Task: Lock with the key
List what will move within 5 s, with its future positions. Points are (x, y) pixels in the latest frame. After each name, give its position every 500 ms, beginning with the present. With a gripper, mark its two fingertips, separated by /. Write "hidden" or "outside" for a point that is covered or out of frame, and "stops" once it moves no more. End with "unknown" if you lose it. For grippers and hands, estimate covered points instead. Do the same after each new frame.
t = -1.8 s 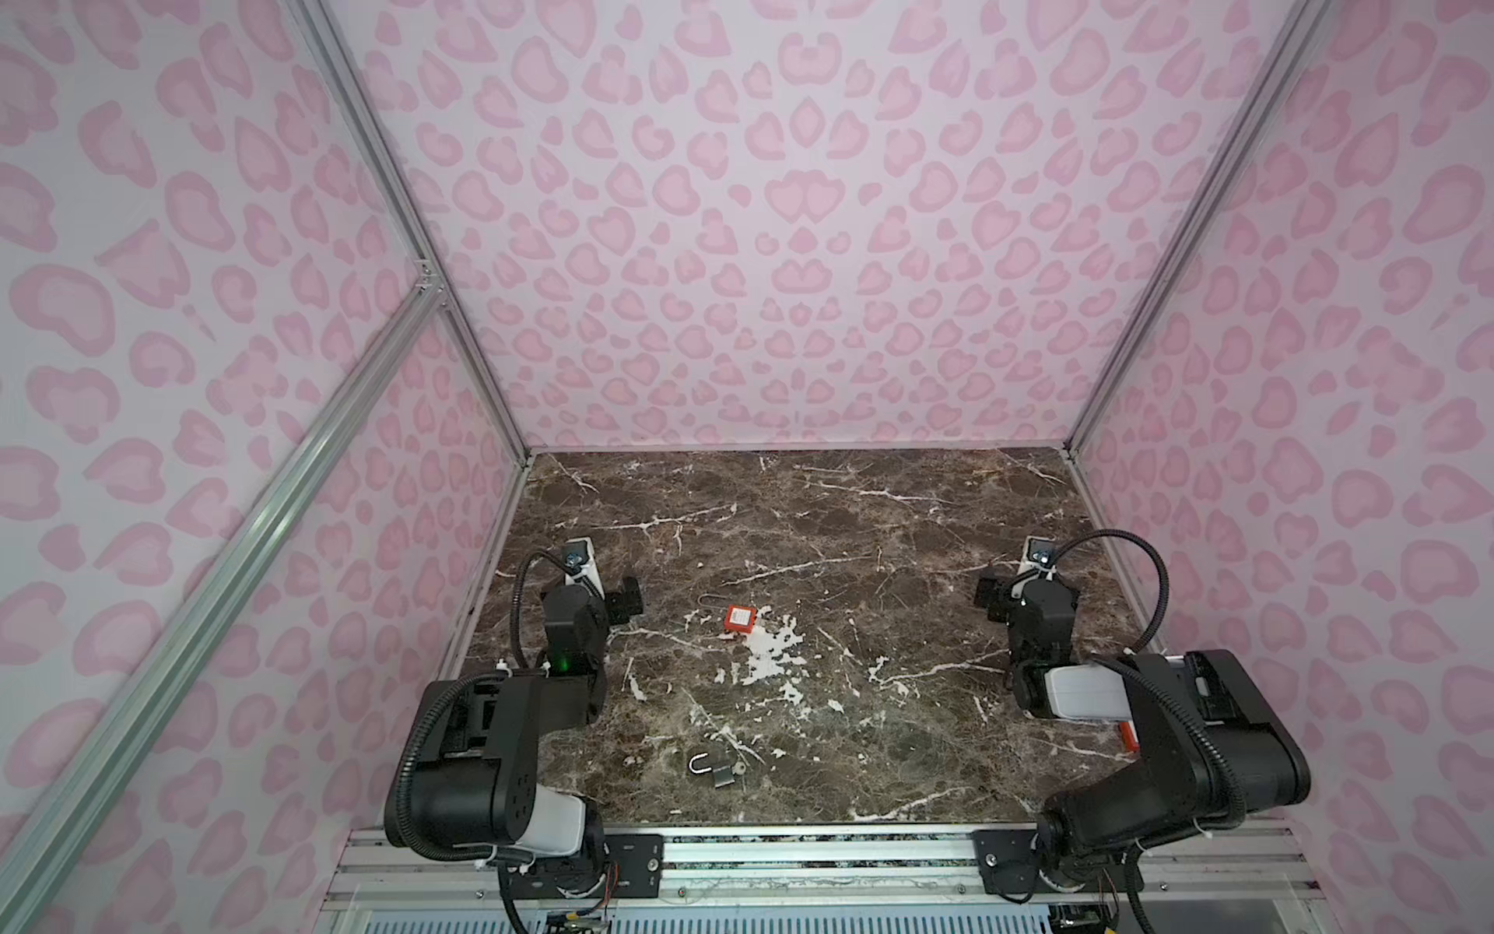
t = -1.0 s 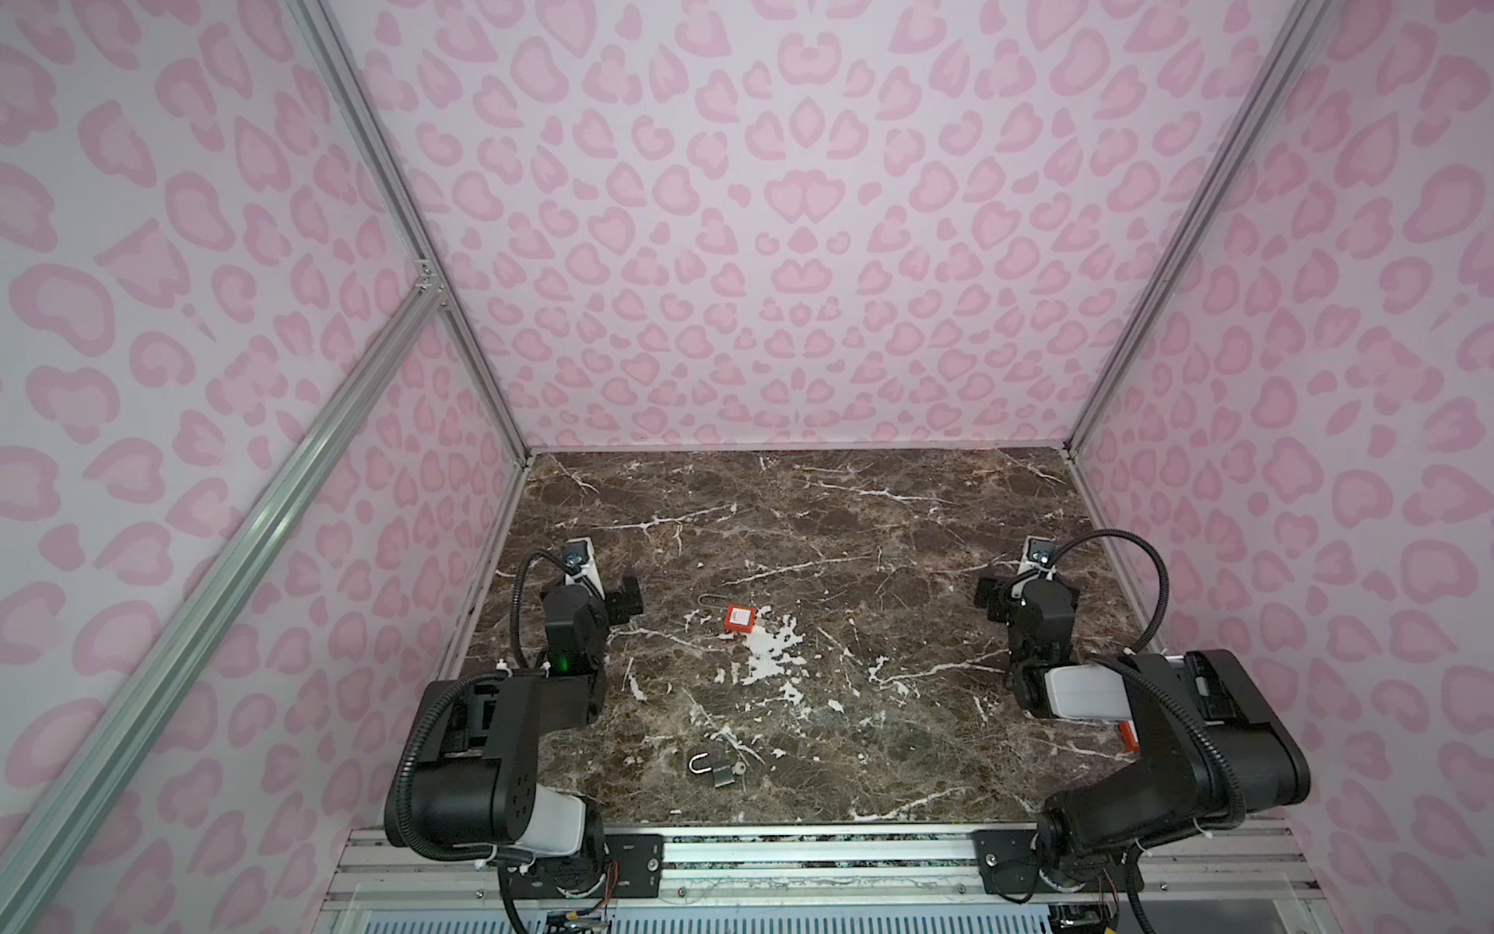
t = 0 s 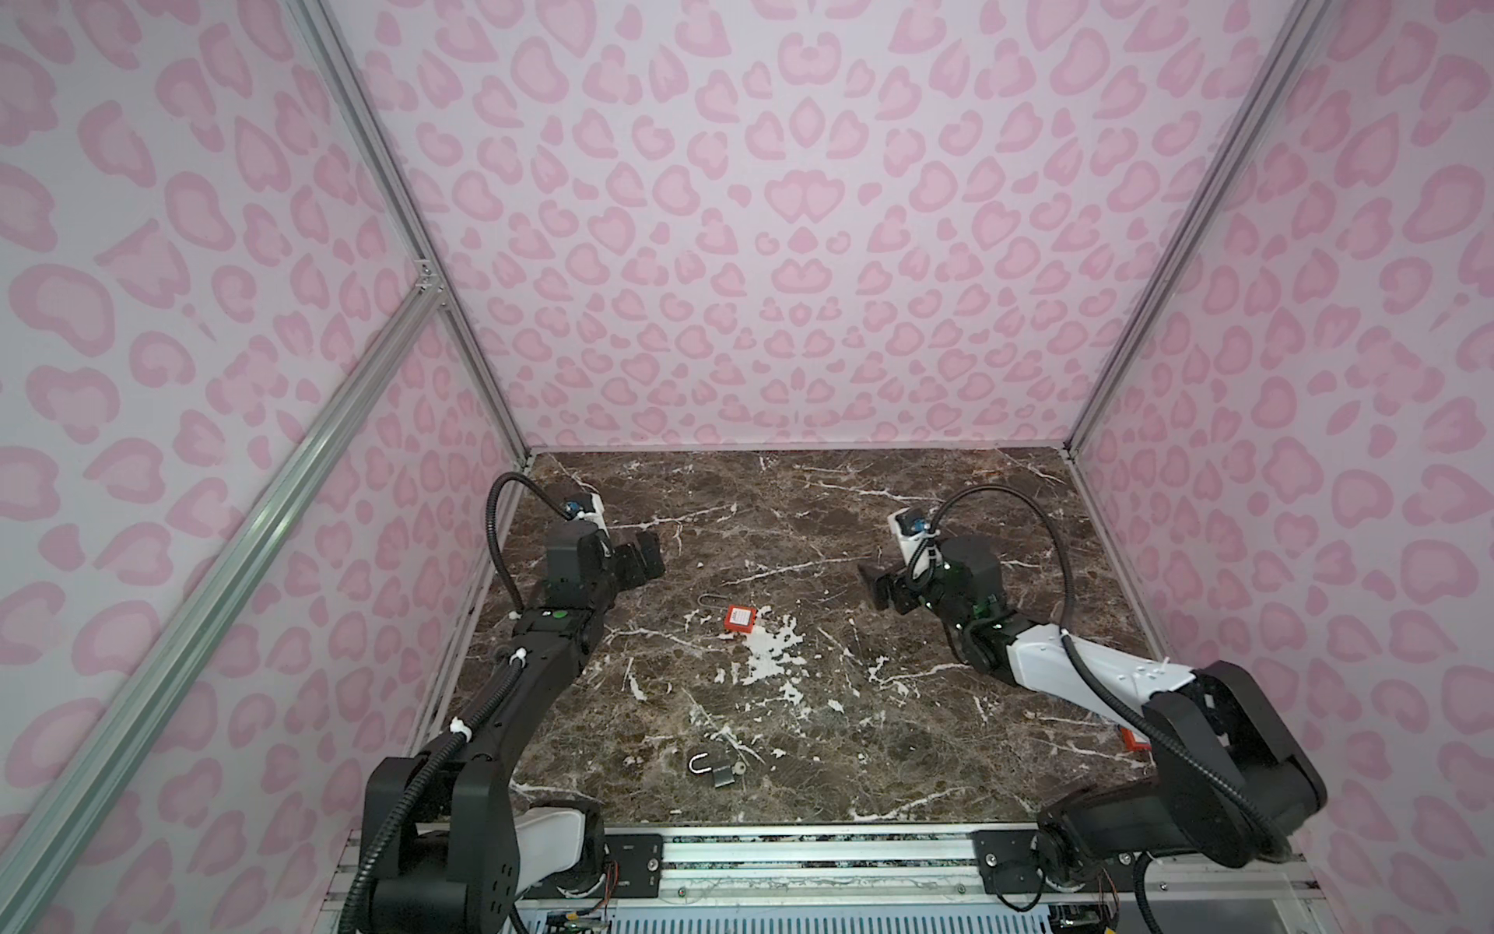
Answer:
red padlock: (738, 616) (738, 616) (737, 616) (735, 616) (738, 610) (733, 596) (720, 585) (712, 584) (710, 546) (703, 508) (703, 487)
robot's left gripper: (602, 553)/(655, 537) (650, 600)/(688, 578) (677, 612)/(707, 590) (682, 616)/(710, 593) (688, 618)/(714, 594) (705, 593)/(724, 573) (709, 600)/(722, 586) (713, 591)/(716, 586) (708, 542)/(712, 536) (703, 506)/(707, 501) (708, 489)/(711, 485)
robot's right gripper: (860, 566)/(907, 542) (762, 608)/(780, 575) (739, 626)/(749, 600) (736, 631)/(744, 609) (740, 626)/(746, 609) (735, 611)/(744, 594) (720, 602)/(729, 585) (710, 606)/(721, 583) (751, 513)/(770, 499) (729, 506)/(741, 511) (725, 500)/(727, 506)

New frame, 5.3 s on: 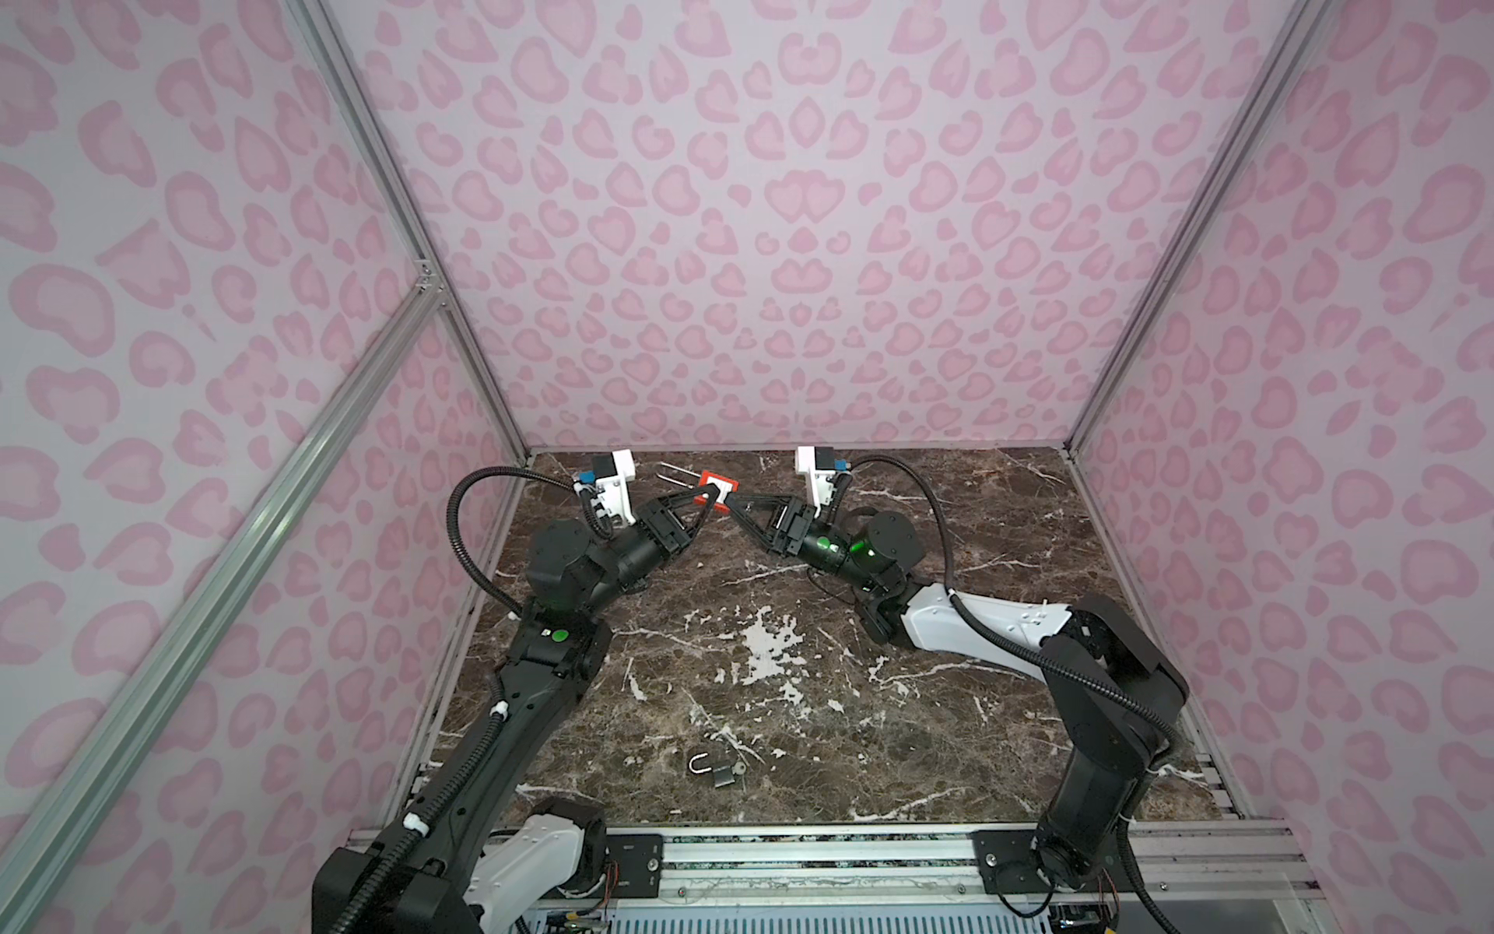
red padlock: (710, 488) (710, 490) (710, 493) (714, 501) (714, 510) (727, 495) (753, 496) (775, 514) (775, 517) (776, 503) (772, 502)
robot's left gripper: (712, 493)/(715, 489) (714, 498)/(717, 493) (715, 500)/(718, 495) (717, 509)/(720, 504) (717, 516)/(720, 511) (681, 523)/(705, 505) (681, 505)/(710, 496) (707, 498)/(731, 503) (721, 503)/(735, 507) stops
robot's right gripper: (728, 497)/(726, 504) (728, 495)/(725, 500) (725, 496)/(724, 497) (734, 500)/(732, 502) (734, 505)/(733, 507) (755, 486)/(754, 488) (778, 489)/(778, 490) (794, 517)/(796, 516) (794, 513)/(794, 513) (795, 499)/(794, 499) (791, 499)/(790, 499)

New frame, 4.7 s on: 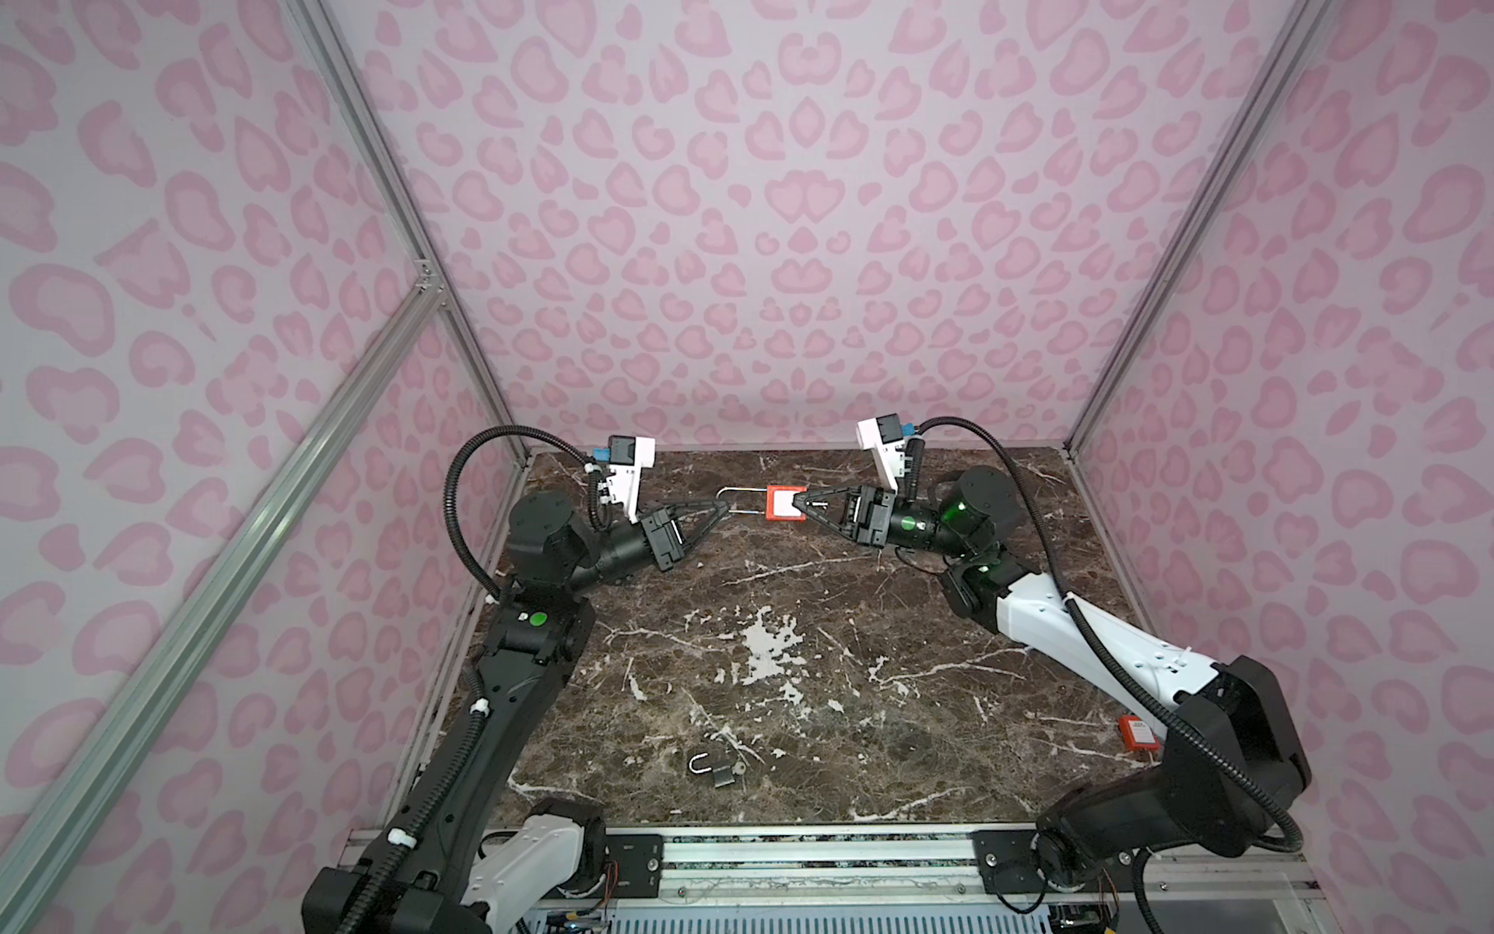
red padlock: (775, 502) (770, 502) (770, 505) (769, 507) (766, 500) (754, 498) (742, 502) stops
small silver key: (817, 504) (812, 502) hidden hidden hidden (784, 504) hidden (777, 511) stops
robot's right gripper: (794, 499)/(793, 499) (788, 500)/(788, 499) (789, 503)/(790, 501) (789, 504)/(790, 501) (783, 496)/(783, 495) (771, 497)/(770, 496) (753, 502)/(752, 502) (766, 497)/(761, 495) (779, 496)/(772, 498) (771, 508)/(767, 508) (768, 516)/(764, 515)

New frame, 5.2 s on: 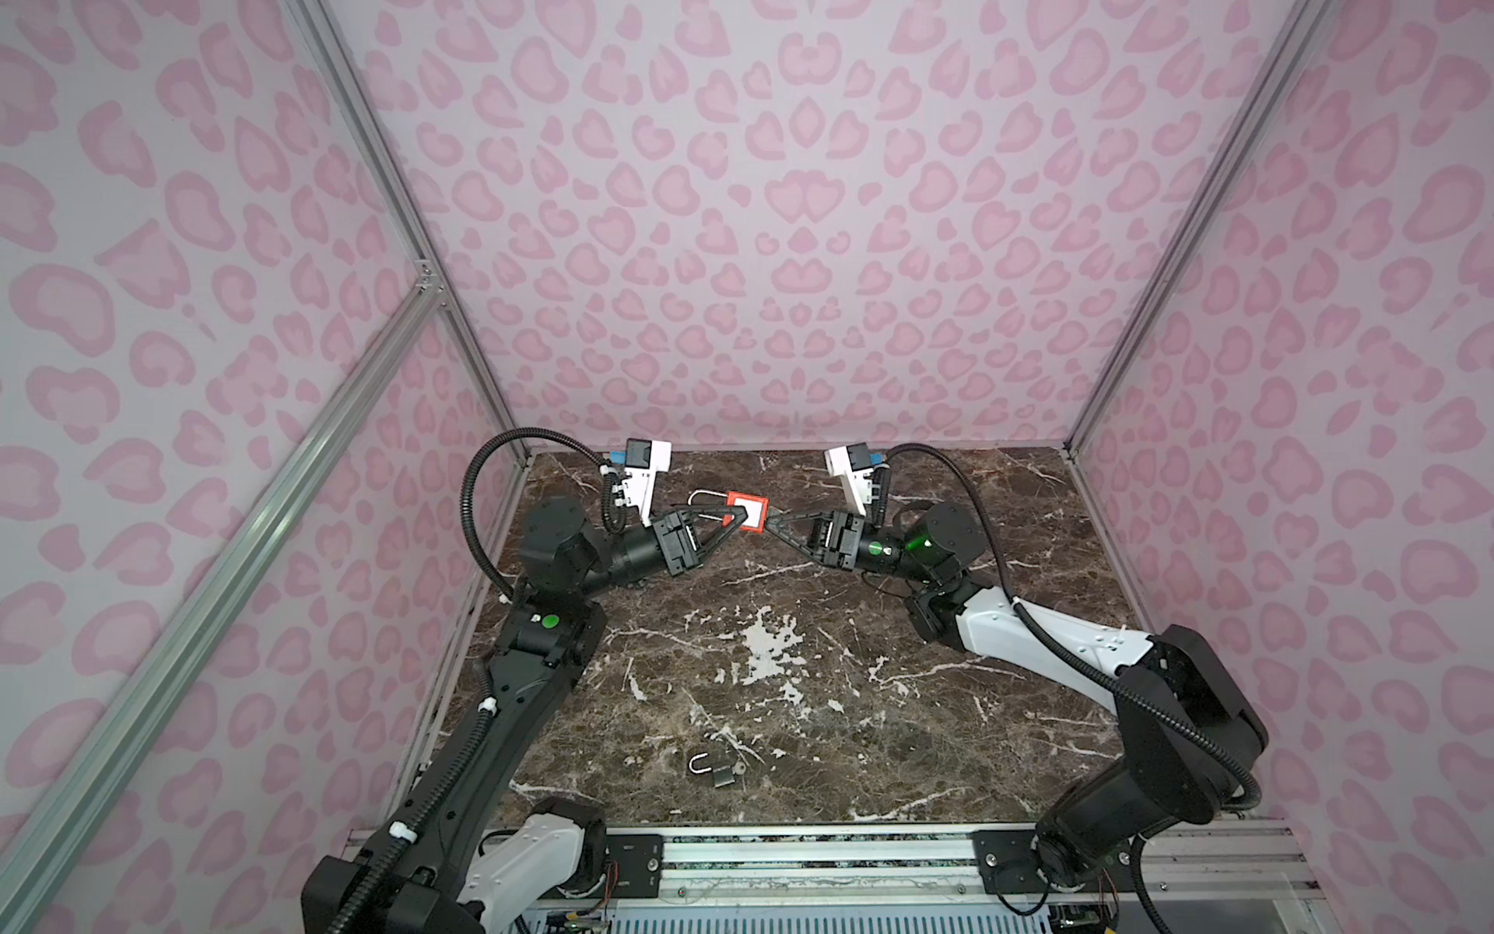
red padlock: (740, 509) (738, 510) (740, 511) (740, 511) (740, 511) (740, 513) (746, 517) (748, 519) (745, 513) (747, 519) (757, 558)
small silver key: (775, 518) (776, 517) (777, 518) (777, 518) (777, 520) (777, 523) (783, 529) (790, 533) (798, 524) (805, 518) hidden
robot's left gripper: (741, 511)/(745, 513) (741, 511)/(745, 512) (742, 512)/(745, 513) (742, 512)/(745, 513) (742, 512)/(745, 513) (743, 513)/(746, 514) (745, 516)/(748, 517) (747, 520)/(750, 521) (742, 509)/(746, 510) (748, 520)/(752, 520) (762, 595)/(769, 594)
robot's right gripper: (768, 521)/(765, 520) (777, 540)/(778, 533) (813, 533)/(821, 515) (791, 520)/(793, 509) (777, 513)/(777, 508) (771, 515)/(771, 514) (778, 517)/(778, 517) (793, 524)/(793, 524) (808, 522)/(808, 522) (828, 519)/(828, 519) (848, 528)/(848, 528)

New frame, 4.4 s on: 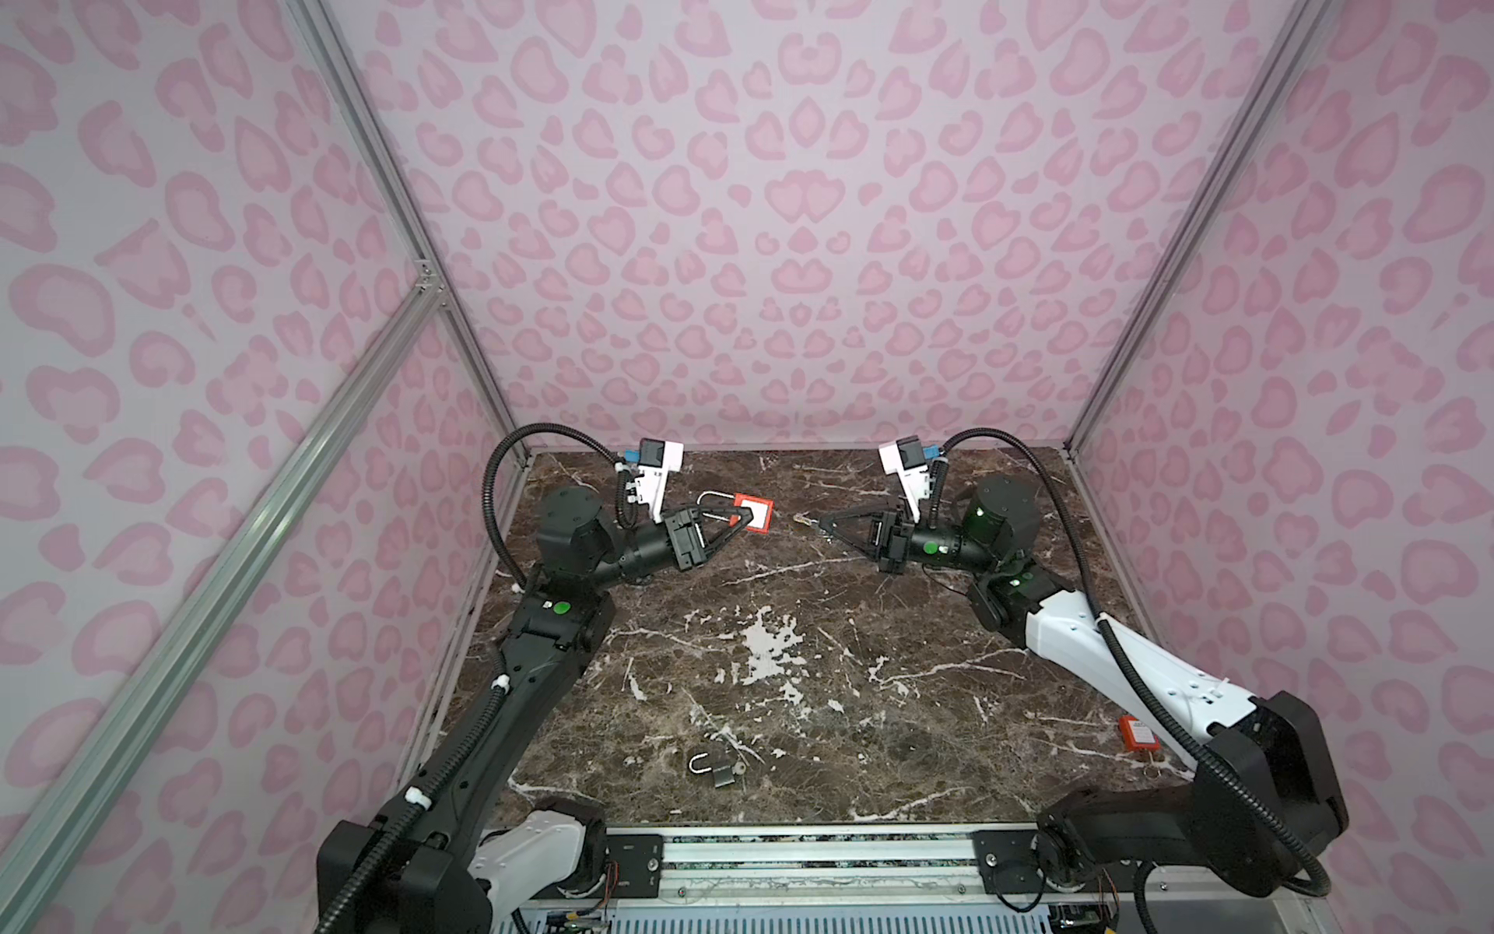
red padlock: (745, 511) (755, 551) (765, 590) (773, 621) (773, 618) (775, 616) stops
robot's left gripper: (746, 513)/(750, 513) (757, 585)/(765, 584) (772, 612)/(779, 611) (773, 622)/(785, 620) (766, 609)/(788, 607) (771, 598)/(794, 594) (780, 595)/(802, 591) (789, 590)/(811, 586) (779, 577)/(803, 574) (756, 574)/(783, 570) (741, 598)/(769, 593)
robot's right gripper: (822, 520)/(822, 520) (846, 525)/(846, 525) (852, 542)/(852, 542) (852, 544)/(852, 544) (852, 548)/(853, 548) (856, 552)/(856, 552) (859, 554)/(859, 554) (860, 556)/(860, 556) (858, 571)/(858, 571) (839, 608)/(839, 608) (829, 603)/(829, 603)

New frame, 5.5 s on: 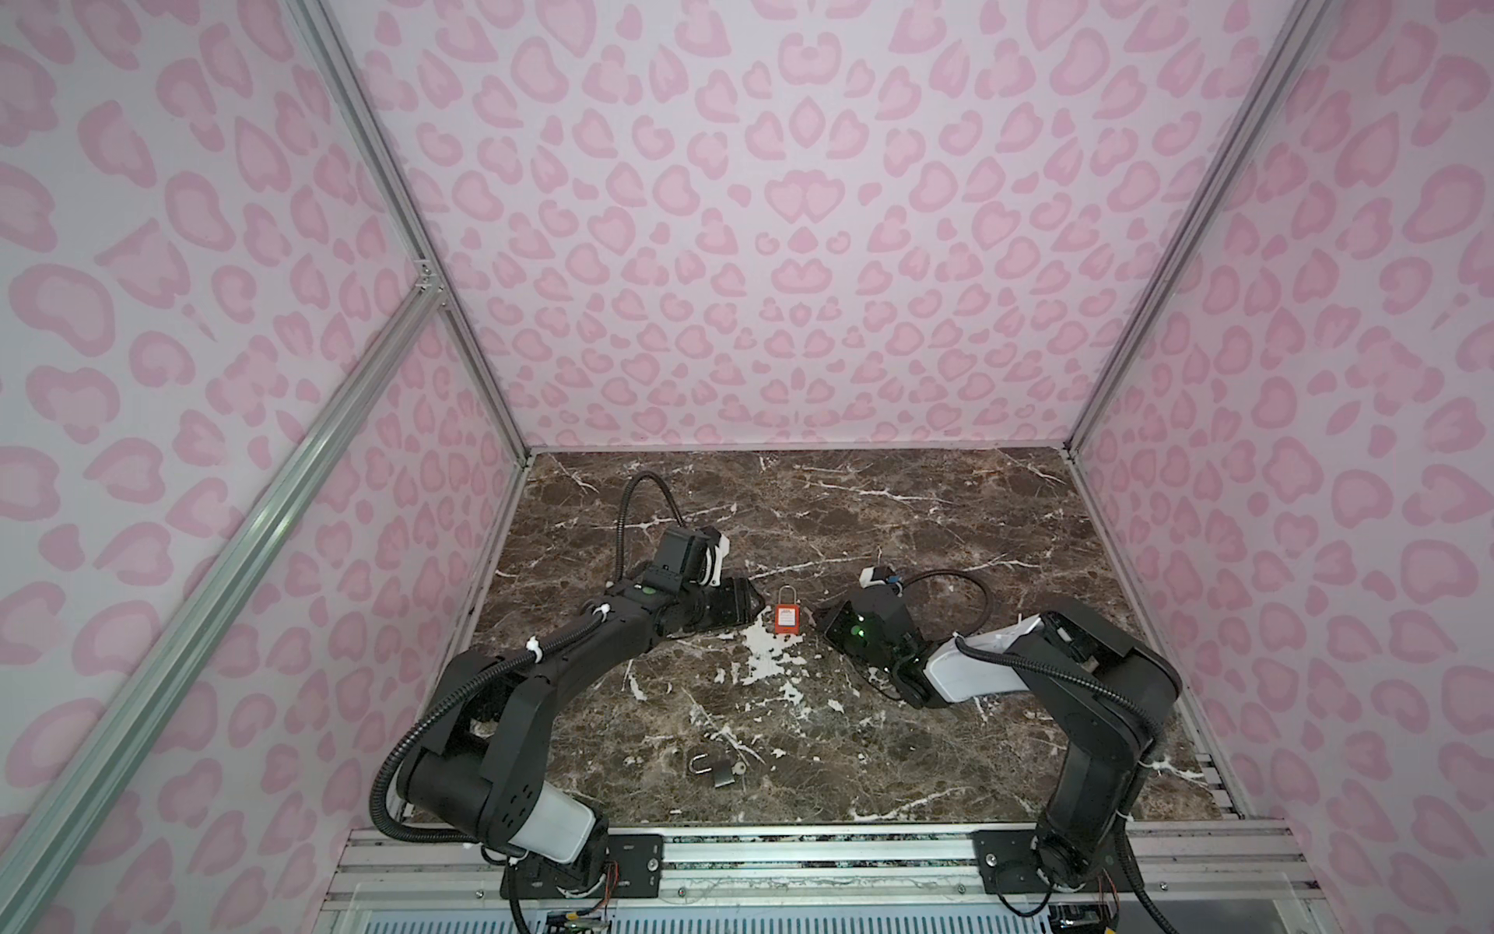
red padlock: hidden hidden hidden hidden hidden (1136, 729) (1135, 729) (1133, 728) (1122, 723) (1109, 712) hidden
robot's left gripper: (736, 610)/(764, 604) (736, 609)/(765, 603) (739, 610)/(768, 605) (741, 610)/(769, 604) (747, 605)/(775, 600) (761, 600)/(790, 596) (771, 595)/(799, 592) stops
robot's right gripper: (816, 613)/(816, 614) (810, 612)/(820, 620) (809, 615)/(821, 626) (817, 606)/(828, 618) (918, 574)/(947, 600) (1061, 632)/(1101, 671) (1136, 685)/(1170, 733) (1129, 701)/(1159, 748) (1122, 710)/(1142, 742) (1093, 690)/(1111, 714) (981, 643)/(1003, 660)

